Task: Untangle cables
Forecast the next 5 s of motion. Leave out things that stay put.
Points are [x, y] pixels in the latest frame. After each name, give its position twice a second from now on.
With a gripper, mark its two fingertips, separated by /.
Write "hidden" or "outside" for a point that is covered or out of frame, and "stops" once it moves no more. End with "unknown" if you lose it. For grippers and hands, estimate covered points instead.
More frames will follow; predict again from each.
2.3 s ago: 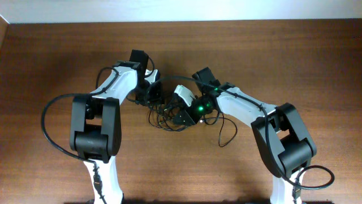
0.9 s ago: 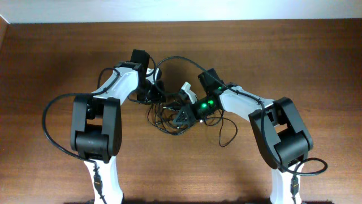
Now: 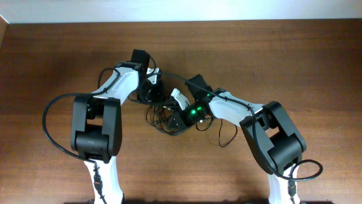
thin black cable: [173, 116] [172, 116] [171, 117] [166, 119] [162, 117] [161, 120] [160, 121] [160, 121] [160, 121] [165, 120] [176, 122]
coiled black cable: [166, 120] [165, 120] [163, 120] [158, 120] [156, 115] [158, 123] [159, 127] [160, 127] [160, 126] [159, 126] [163, 126]
robot's left gripper: [162, 102]/[166, 101] [162, 102]/[166, 101] [162, 102]/[166, 101] [161, 102]/[165, 101] [161, 102]/[165, 101] [159, 102]/[167, 101] [153, 107]/[165, 107] [173, 113]/[181, 113] [154, 86]/[170, 84] [150, 94]/[155, 95] [155, 115]/[155, 115]
robot's right gripper: [167, 128]/[170, 126] [166, 128]/[168, 127] [163, 135]/[165, 134] [157, 133]/[157, 133] [159, 112]/[159, 112] [169, 118]/[173, 113] [172, 130]/[178, 126] [182, 134]/[192, 129] [173, 129]/[192, 119] [170, 140]/[170, 140] [178, 126]/[178, 126]

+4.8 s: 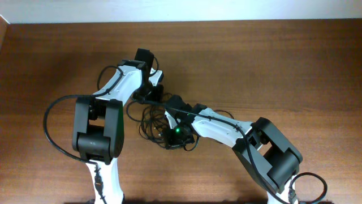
thin black cable: [171, 121] [181, 122] [183, 118] [191, 111] [191, 111] [191, 111] [191, 111] [182, 115] [180, 115] [187, 112] [193, 114]
coiled black cable: [158, 125] [168, 126] [168, 123] [166, 116] [167, 117] [168, 117] [167, 116] [167, 117] [173, 117] [182, 116] [187, 123]
robot's left gripper: [156, 104]/[159, 104] [149, 113]/[155, 113] [154, 111]/[161, 111] [154, 111]/[161, 111] [156, 110]/[163, 109] [159, 109]/[166, 108] [158, 110]/[165, 110] [159, 111]/[163, 110] [160, 104]/[162, 103] [155, 94]/[168, 95] [177, 108]/[181, 109]
robot's right gripper: [168, 146]/[168, 146] [192, 114]/[197, 115] [170, 140]/[177, 137] [150, 151]/[156, 145] [153, 145]/[160, 137] [155, 144]/[164, 135] [156, 152]/[165, 142] [156, 146]/[157, 146] [169, 109]/[169, 109] [174, 92]/[174, 92] [188, 88]/[188, 88]

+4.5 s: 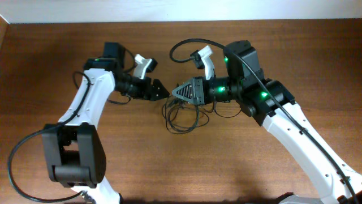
thin black cable: [187, 112] [193, 114] [201, 118] [206, 124] [205, 124] [204, 124] [203, 124] [203, 124] [206, 119] [230, 118] [260, 119]
coiled black cable: [182, 116] [187, 123] [193, 131] [199, 137] [198, 138] [197, 138] [196, 138] [195, 138] [199, 133] [201, 129] [203, 126]
robot's left gripper: [155, 94]/[168, 95] [177, 108]/[181, 109] [156, 75]/[161, 76] [181, 101]/[186, 103] [179, 111]/[183, 111] [178, 111]/[183, 111] [180, 113]/[188, 114] [182, 125]/[194, 128] [188, 127]/[188, 127] stops
robot's right gripper: [174, 92]/[174, 92] [188, 88]/[188, 88] [222, 103]/[223, 103] [251, 125]/[258, 126] [212, 146]/[228, 146] [199, 174]/[213, 160] [206, 158]/[206, 158] [207, 145]/[207, 145] [216, 113]/[216, 113] [285, 78]/[286, 78] [333, 98]/[333, 98]

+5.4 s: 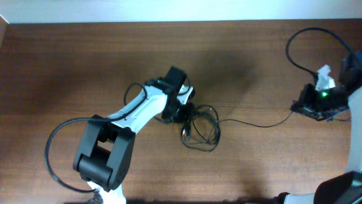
thin black cable: [262, 122] [253, 114] [257, 116] [259, 117] [256, 114] [249, 110] [240, 99] [240, 101] [235, 103] [230, 105] [208, 109]
coiled black cable: [201, 128] [201, 113] [210, 115] [208, 115] [203, 114] [195, 113] [182, 104] [182, 106] [187, 107] [178, 106] [168, 106]
robot's left gripper: [189, 122]/[189, 122] [194, 105]/[194, 105] [204, 108]/[204, 108] [204, 108]/[204, 108] [209, 109]/[209, 109] [186, 103]/[186, 103] [164, 101]/[164, 101] [169, 103]/[169, 103] [180, 103]/[180, 103] [179, 102]/[179, 102] [156, 99]/[156, 99]
robot's right gripper: [293, 108]/[293, 108] [268, 104]/[269, 104] [258, 96]/[265, 98] [243, 113]/[255, 115] [224, 116]/[231, 114] [221, 110]/[221, 110] [271, 94]/[271, 94] [250, 99]/[267, 92] [215, 108]/[228, 101] [196, 114]/[196, 114] [219, 116]/[219, 115]

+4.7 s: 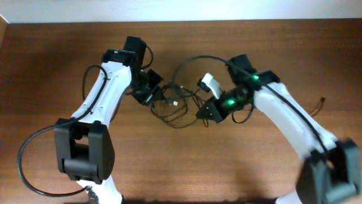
thin black cable: [227, 105] [195, 111] [175, 114] [178, 116] [184, 119] [192, 123] [197, 126] [200, 127] [230, 133] [237, 134] [243, 124]
coiled black cable: [173, 106] [166, 106] [162, 107] [161, 106] [160, 105] [166, 114] [170, 120] [171, 122] [189, 132] [194, 134] [187, 129]
robot's left gripper: [165, 98]/[165, 98] [147, 98]/[147, 98] [144, 100]/[144, 100] [145, 100]/[145, 100] [145, 101]/[145, 100] [141, 99]/[160, 92] [165, 109]/[181, 107] [183, 115]/[183, 115] [163, 115]/[163, 115] [176, 115]/[190, 121] [205, 123]/[211, 131]
robot's right gripper: [197, 116]/[197, 116] [254, 121]/[254, 121] [222, 115]/[240, 99] [183, 127]/[184, 126] [208, 114]/[209, 114] [215, 100]/[215, 100] [212, 89]/[212, 89] [220, 90]/[220, 90] [254, 83]/[254, 83] [259, 81]/[259, 81] [249, 75]/[249, 75]

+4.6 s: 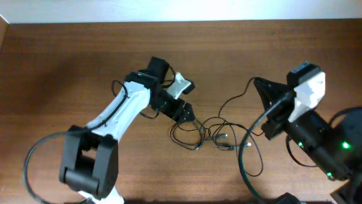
thin black cable: [236, 134] [244, 122] [252, 110] [260, 97] [296, 88] [305, 87] [312, 93] [304, 97] [298, 100] [303, 114] [305, 122]
coiled black cable: [194, 134] [185, 128] [176, 123] [167, 117] [174, 116] [176, 114] [183, 115] [185, 116] stops
robot's left gripper: [180, 111]/[193, 119] [209, 125]/[209, 125] [182, 120]/[182, 120] [155, 113]/[155, 113] [154, 113]/[155, 113] [154, 112]/[155, 112] [154, 112]/[155, 112] [154, 112]/[155, 112] [154, 112]/[156, 112] [153, 111]/[157, 112] [149, 109]/[165, 109]
robot's right gripper: [257, 79]/[257, 79] [249, 75]/[249, 75] [267, 70]/[267, 70] [331, 64]/[332, 64] outside outside outside [349, 59]/[349, 59] [325, 86]/[325, 86] [299, 95]/[323, 109] [257, 108]/[272, 111]

